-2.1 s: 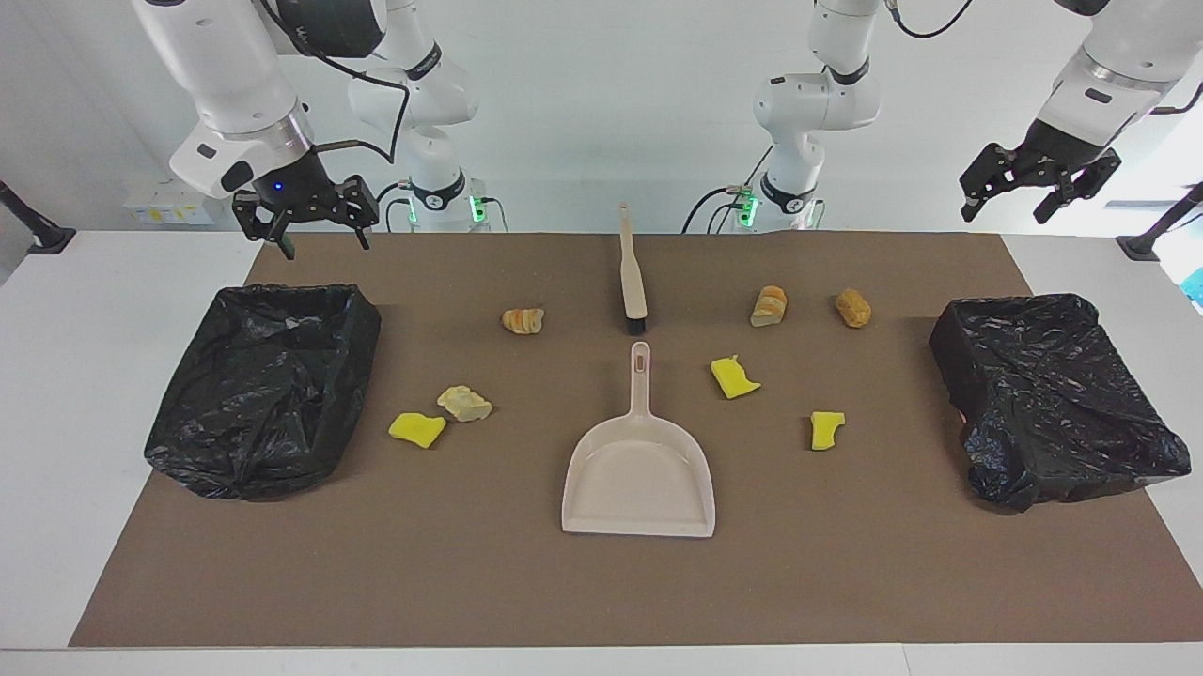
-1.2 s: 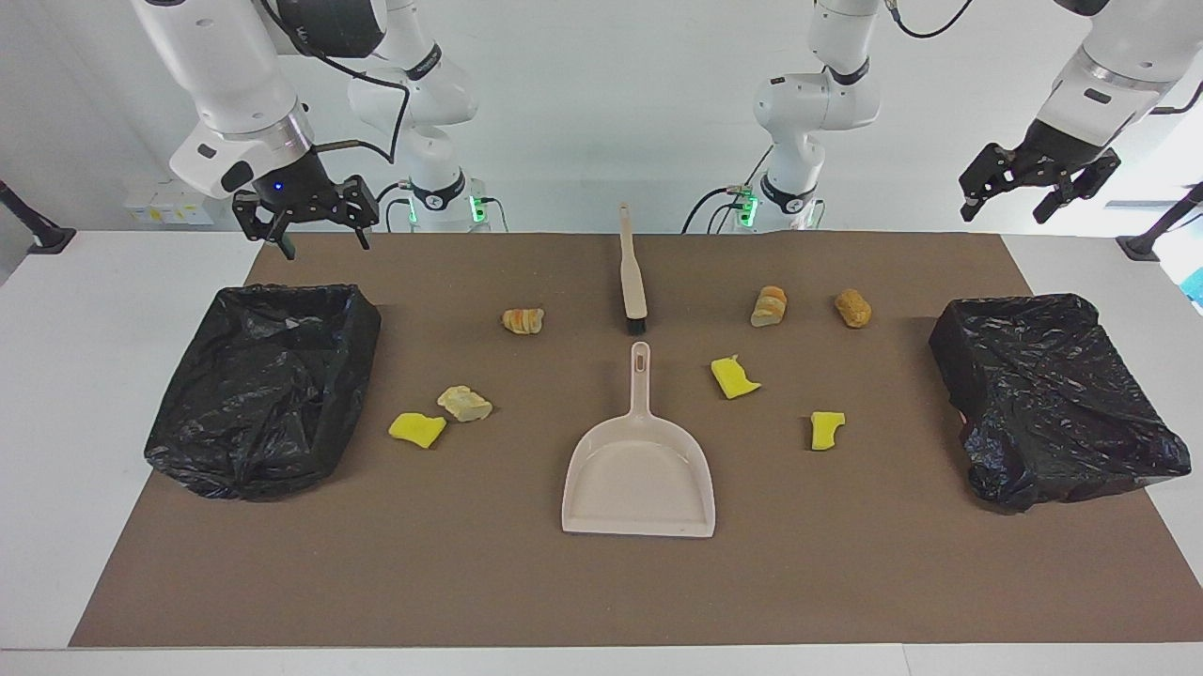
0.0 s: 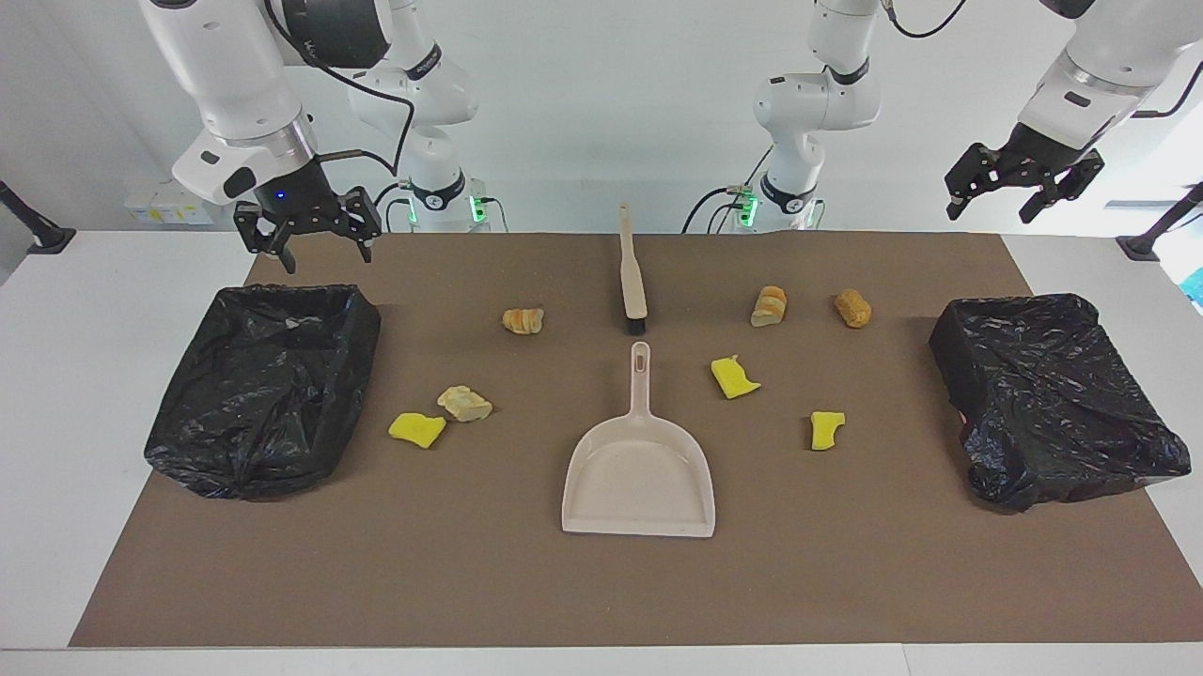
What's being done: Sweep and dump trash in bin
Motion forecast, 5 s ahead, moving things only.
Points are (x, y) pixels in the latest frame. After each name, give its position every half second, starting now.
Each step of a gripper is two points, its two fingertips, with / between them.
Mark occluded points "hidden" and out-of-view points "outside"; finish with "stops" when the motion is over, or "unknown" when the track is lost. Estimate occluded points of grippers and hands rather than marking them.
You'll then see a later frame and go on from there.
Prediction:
beige dustpan: (639, 464) (639, 464) (639, 464) (639, 464) (639, 464) (639, 464) (639, 464) (639, 464) (635, 464) (615, 463) (586, 456)
robot's left gripper: (957, 214)/(1024, 216) (907, 210)/(974, 217) (813, 225)/(875, 233) (722, 244)/(778, 250) (670, 242)/(721, 247) (632, 241)/(678, 246) (611, 232)/(654, 235) (610, 234)/(651, 235) (609, 234)/(648, 235) (609, 233)/(647, 234) (620, 237)/(636, 237)
robot's right gripper: (295, 268)/(365, 259) (297, 277)/(367, 272) (317, 275)/(383, 270) (322, 279)/(388, 273) (398, 327)/(459, 325) (491, 356)/(546, 359) (568, 373)/(616, 377) (611, 386)/(655, 389) (614, 383)/(650, 386) (616, 386)/(634, 387) (566, 370)/(586, 369)

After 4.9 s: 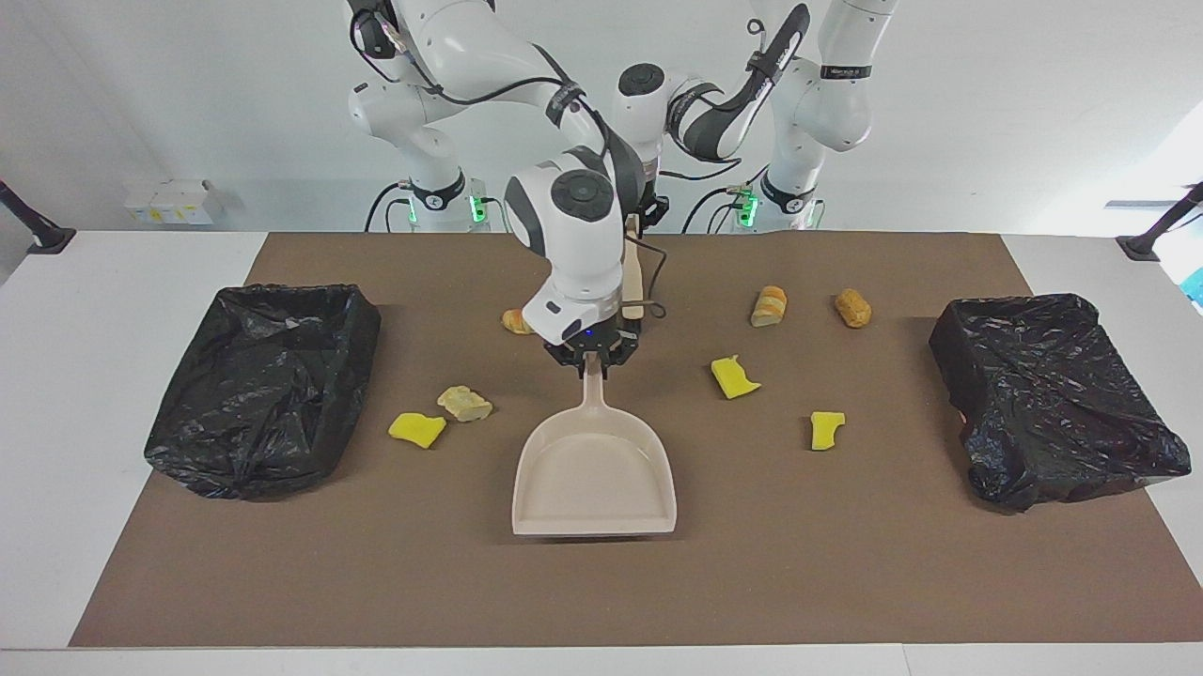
beige dustpan: (594, 460) (546, 436) (538, 393) (551, 367) (567, 354) (571, 351) (571, 353) (574, 355) (578, 355) stops
beige hand brush: (632, 274) (641, 282) (683, 296) (744, 293) (823, 288) (875, 275) (859, 274) (822, 286) (785, 309) (755, 333) (727, 335)
striped bread piece: (769, 306) (769, 306) (769, 306) (769, 306) (769, 306) (769, 306) (769, 306) (769, 306) (747, 322) (716, 337) (692, 338)
brown bread roll: (853, 308) (853, 308) (853, 308) (853, 308) (853, 308) (853, 308) (853, 308) (826, 320) (791, 346) (752, 370) (713, 373)
yellow sponge piece: (733, 377) (733, 377) (733, 377) (733, 377) (733, 377) (733, 377) (733, 377) (733, 377) (733, 377) (722, 377) (687, 375)
robot's left gripper: (619, 237)/(637, 237) (628, 241)/(640, 241) (661, 252)/(673, 250) (713, 242)/(725, 238) (780, 243)/(791, 236) (821, 237)/(831, 228) (807, 240)/(816, 231) (771, 251)/(780, 243) (737, 272)/(746, 266) (719, 294)/(730, 289) (703, 287)/(715, 286)
robot's right gripper: (584, 376)/(604, 377) (509, 346)/(529, 342) (461, 330)/(477, 317) (466, 324)/(476, 308) (488, 332)/(493, 316) (496, 335)/(500, 319) (497, 339)/(501, 323) (502, 344)/(505, 328) stops

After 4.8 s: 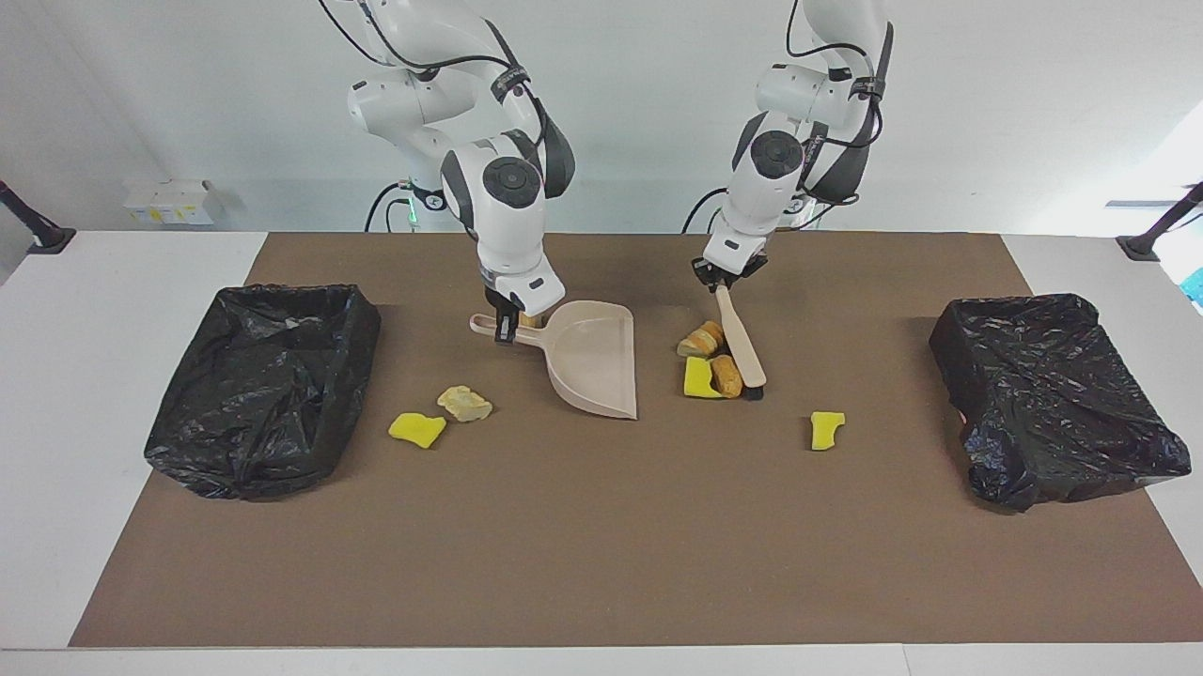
beige dustpan: (581, 353) (594, 350) (605, 348) (609, 347) (609, 347) (609, 347) (605, 347) (598, 342) (598, 342) (603, 340) (609, 341)
beige hand brush: (737, 338) (706, 330) (682, 320) (659, 320) (655, 329) (696, 350) (783, 386) (859, 401) (890, 405) (878, 406) (832, 399)
striped bread piece: (701, 340) (674, 335) (650, 326) (642, 324) (642, 325) (643, 325) (641, 323) (634, 320) (633, 319) (640, 318) (647, 317)
brown bread roll: (726, 376) (687, 367) (658, 363) (639, 364) (633, 364) (635, 364) (632, 364) (626, 359) (626, 359) (631, 359) (637, 359)
yellow sponge piece: (699, 377) (662, 371) (631, 364) (612, 360) (607, 359) (607, 359) (604, 357) (596, 352) (596, 351) (601, 351) (609, 351)
yellow sponge piece: (825, 430) (825, 430) (825, 430) (825, 430) (825, 430) (825, 430) (825, 430) (825, 430) (825, 430) (825, 430) (796, 424)
robot's left gripper: (711, 290)/(723, 288) (690, 281)/(703, 281) (671, 272)/(684, 273) (651, 268)/(664, 270) (637, 276)/(650, 277) (681, 295)/(695, 295) (765, 326)/(779, 327) (846, 342)/(860, 343) (885, 345)/(900, 347) (871, 348)/(886, 351) (837, 346)/(851, 349)
robot's right gripper: (508, 345)/(510, 330) (516, 346)/(518, 331) (533, 349)/(534, 335) (535, 349)/(536, 334) (535, 349)/(536, 334) (535, 349)/(536, 334) (533, 348)/(534, 333) (525, 339)/(527, 325) (526, 339)/(527, 324) (531, 336)/(533, 322) (537, 336)/(539, 322)

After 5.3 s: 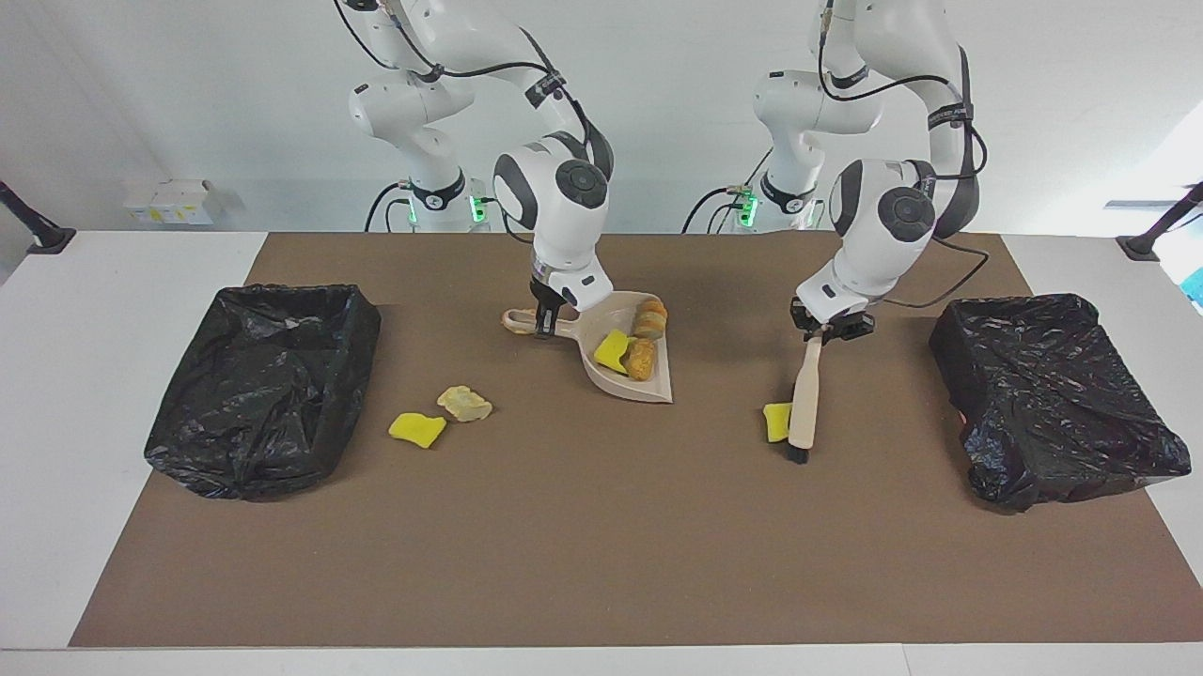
beige dustpan: (613, 342) (613, 342) (613, 342) (613, 342) (613, 342) (613, 342) (613, 342) (612, 344) (604, 346) (567, 348) (525, 336)
beige hand brush: (804, 394) (763, 375) (721, 355) (701, 344) (687, 342) (677, 343) (674, 339) (691, 331) (706, 322) (701, 308) (685, 287)
striped bread piece: (650, 317) (650, 317) (650, 317) (650, 317) (650, 318) (650, 319) (650, 319) (649, 321) (642, 324) (609, 325) (572, 311)
brown bread roll: (641, 359) (641, 359) (641, 359) (641, 359) (638, 359) (627, 358) (624, 356) (622, 356) (613, 358) (578, 359) (537, 349)
yellow sponge piece: (613, 351) (613, 351) (613, 351) (613, 351) (611, 348) (603, 338) (603, 336) (602, 337) (593, 338) (558, 339) (516, 326)
yellow sponge piece: (778, 421) (736, 402) (695, 383) (678, 375) (664, 374) (647, 373) (643, 371) (644, 373) (638, 376) (603, 378) (565, 368)
robot's left gripper: (809, 339)/(823, 342) (759, 323)/(772, 326) (721, 303)/(734, 305) (701, 292)/(714, 294) (690, 292)/(703, 295) (678, 292)/(690, 296) (677, 286)/(689, 290) (686, 283)/(698, 285) (699, 270)/(712, 271) (693, 260)/(706, 260) (675, 237)/(687, 237)
robot's right gripper: (541, 338)/(543, 324) (542, 339)/(543, 324) (541, 339)/(543, 325) (541, 339)/(543, 325) (540, 339)/(542, 325) (540, 340)/(542, 325) (540, 340)/(542, 325) (538, 341)/(541, 326) (534, 343)/(536, 328) (487, 337)/(490, 322) (442, 332)/(445, 315)

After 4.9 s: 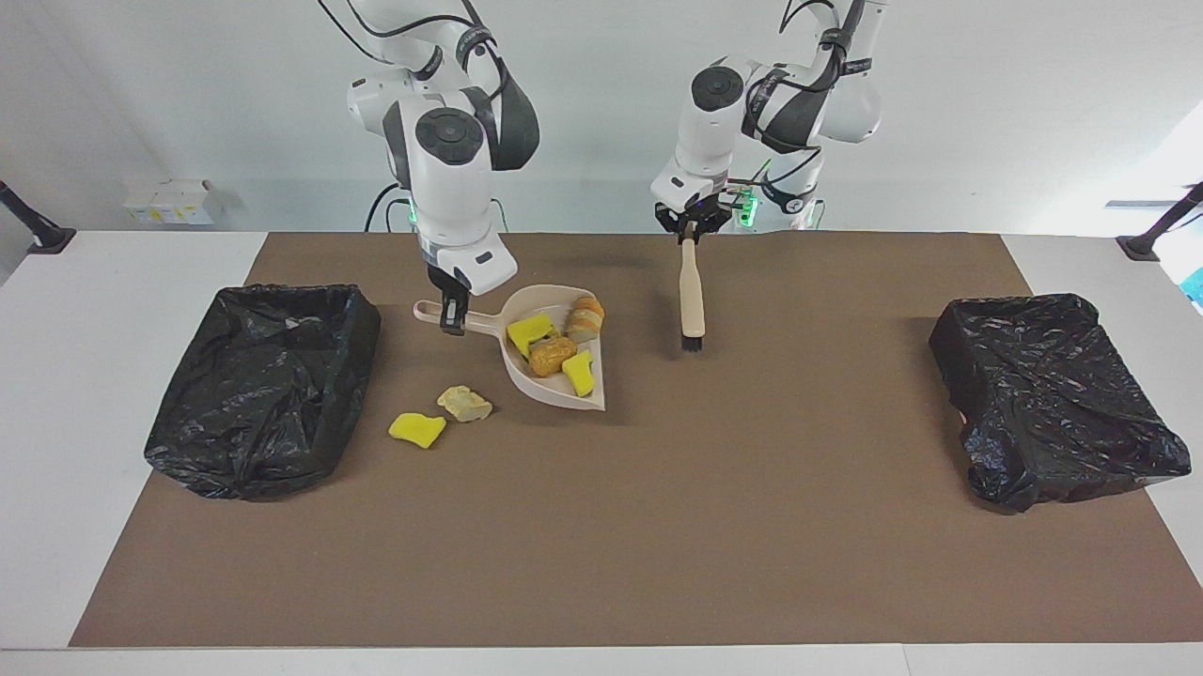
beige dustpan: (539, 342) (458, 307) (356, 280) (270, 289) (218, 305) (209, 313) (203, 316) (202, 317) (200, 315) (192, 311) (170, 292)
beige hand brush: (690, 291) (663, 267) (647, 252) (645, 248) stops
striped bread piece: (585, 317) (511, 283) (418, 256) (337, 268) (284, 287) (273, 296) (285, 311) (321, 329) stops
brown bread roll: (551, 355) (471, 321) (368, 293) (283, 300) (237, 316) (231, 326) (240, 335) (282, 338) (289, 336) stops
yellow sponge piece: (530, 332) (450, 298) (351, 269) (265, 278) (214, 295) (207, 301) (216, 307) (243, 317) (244, 315) (248, 316) (243, 338)
yellow sponge piece: (579, 374) (497, 341) (390, 314) (304, 321) (257, 337) (247, 352) (241, 368) (250, 377) (250, 383) stops
robot's left gripper: (678, 241)/(691, 241) (649, 221)/(661, 220) (636, 213)/(647, 213) (632, 208)/(643, 207) (627, 208)/(649, 207) (638, 235)/(680, 233) (679, 280)/(723, 279) (726, 321)/(774, 322) (808, 347)/(862, 349) (901, 288)/(965, 289) (957, 223)/(1026, 221)
robot's right gripper: (455, 333)/(458, 317) (367, 302)/(371, 285) (258, 266)/(266, 248) (150, 272)/(160, 256) (102, 280)/(112, 265) (97, 277)/(108, 261) (99, 266)/(114, 251) (100, 255)/(116, 241) (60, 226)/(79, 212) (93, 250)/(108, 234) (63, 225)/(79, 209)

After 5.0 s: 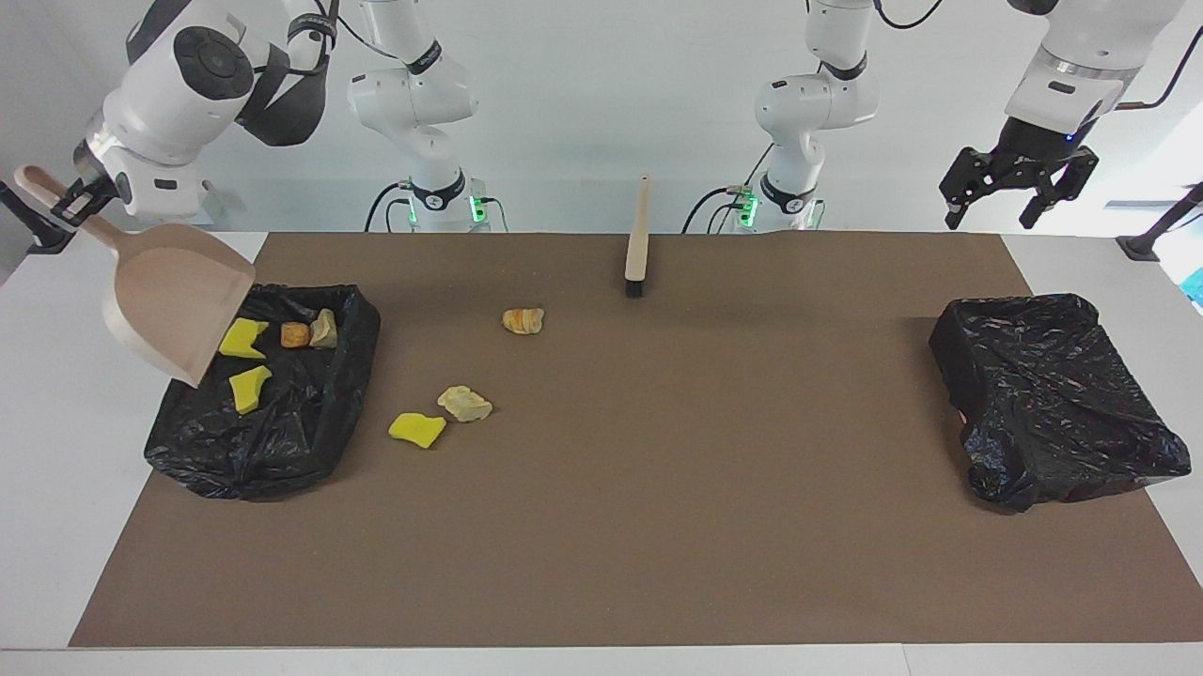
beige dustpan: (167, 291) (258, 306) (336, 332) (403, 365) (500, 393) (586, 423) (633, 439) stops
robot's left gripper: (956, 224)/(1025, 222) (979, 239)/(1050, 238) (969, 228)/(1040, 228) (962, 225)/(1033, 224) (961, 224)/(1031, 224) (961, 223)/(1032, 223) (964, 223)/(1035, 223) (957, 223)/(1028, 224) (957, 223)/(1028, 224) (956, 223)/(1027, 223) (947, 223)/(1018, 225)
robot's right gripper: (61, 224)/(77, 209) (155, 252)/(169, 237) (245, 268)/(263, 255) (352, 280)/(372, 273) (484, 309)/(504, 306) (576, 340)/(595, 340) (628, 363)/(650, 364) (613, 349)/(667, 350) (521, 348)/(581, 345) (377, 350)/(442, 338) (289, 321)/(355, 306)

